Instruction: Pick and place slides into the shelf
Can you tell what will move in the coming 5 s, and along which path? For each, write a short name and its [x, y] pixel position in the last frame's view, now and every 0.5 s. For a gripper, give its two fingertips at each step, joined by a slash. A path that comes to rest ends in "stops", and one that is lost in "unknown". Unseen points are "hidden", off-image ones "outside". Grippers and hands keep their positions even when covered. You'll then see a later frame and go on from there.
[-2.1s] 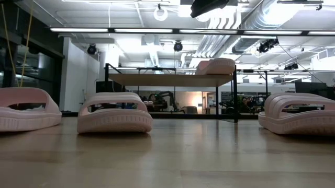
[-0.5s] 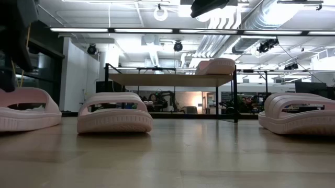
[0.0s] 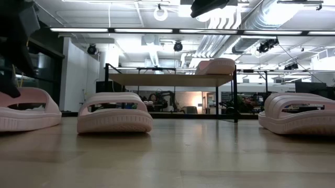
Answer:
robot's left gripper: [34, 72]/[19, 89] [47, 75]/[36, 90] [44, 78]/[37, 87] [34, 82]/[33, 83] [36, 71]/[36, 71] [32, 68]/[30, 69] [48, 63]/[39, 75] [40, 76]/[32, 88] [42, 89]/[36, 102] [41, 91]/[36, 104] [37, 98]/[36, 98]
robot's right gripper: [192, 11]/[191, 16] [192, 11]/[191, 16] [192, 11]/[191, 16] [192, 11]/[191, 16] [194, 10]/[192, 13] [195, 7]/[194, 10] [195, 7]/[194, 10] [195, 6]/[194, 10] [195, 5]/[193, 9] stops

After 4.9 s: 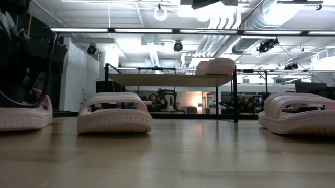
pink slide sandal: [18, 111] [19, 104] [26, 86] [36, 41] [78, 18] [100, 12] [117, 9] [124, 13] [127, 16] [130, 18] [133, 19]
robot's left gripper: [38, 97]/[37, 99] [36, 87]/[36, 88] [48, 74]/[48, 74] [68, 47]/[68, 47] [95, 25]/[95, 25] [114, 17]/[114, 17] [127, 8]/[127, 8] [136, 12]/[136, 11] [136, 18]/[136, 18] [141, 26]/[141, 26] [144, 24]/[144, 24]
robot's right gripper: [194, 4]/[193, 8] [193, 4]/[192, 8] [195, 8]/[194, 10] outside outside outside outside outside outside outside outside

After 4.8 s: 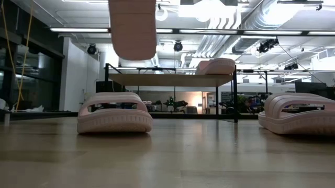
pink slide sandal: [132, 20] [133, 18] [133, 16] [131, 16] [132, 15] [137, 13] [143, 20] [152, 21] [161, 28] [170, 43] [176, 51]
robot's left gripper: [143, 26]/[143, 26] [145, 19]/[145, 19] [146, 17]/[146, 17] [146, 17]/[146, 17] [145, 18]/[145, 17] outside outside outside outside outside outside
robot's right gripper: outside outside outside outside outside outside outside outside outside [175, 19]/[174, 18] [180, 29]/[180, 28]

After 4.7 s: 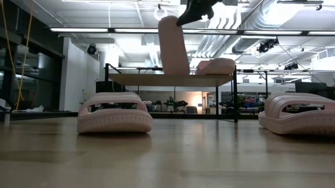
pink slide sandal: [174, 49] [177, 52] [181, 55] [183, 56] [183, 59] [183, 63] [185, 67] stops
robot's right gripper: [177, 24]/[176, 24] [182, 30]/[181, 30] [189, 35]/[188, 36] [193, 37]/[192, 38] [194, 40]/[192, 42] [194, 59]/[192, 60] [203, 61]/[200, 62] [201, 59]/[197, 61] [190, 57]/[189, 54] [187, 52]/[185, 51] [196, 38]/[189, 42]

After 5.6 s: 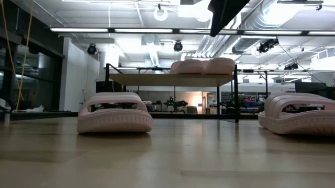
robot's right gripper: [223, 26]/[213, 36] [253, 17]/[239, 26] [284, 35]/[265, 39] [313, 61]/[286, 56] outside/[304, 63] outside/[307, 72] [327, 90]/[302, 71] [331, 107]/[307, 84] [325, 118]/[308, 92] [320, 116]/[310, 100] [315, 109]/[314, 108]

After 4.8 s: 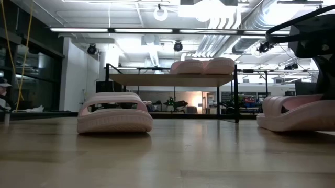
pink slide sandal: [301, 114] [298, 103] [287, 88] [266, 66] [245, 45] [225, 33] [205, 26] [185, 20] [173, 24] [164, 34] [158, 41]
robot's right gripper: [316, 110]/[314, 108] [312, 102]/[312, 102] [293, 73]/[293, 73] [274, 45]/[274, 45] [250, 33]/[250, 33] [230, 11]/[230, 11] [214, 2]/[214, 2] outside [174, 4]/[174, 4] [168, 24]/[168, 24] [162, 32]/[162, 32]

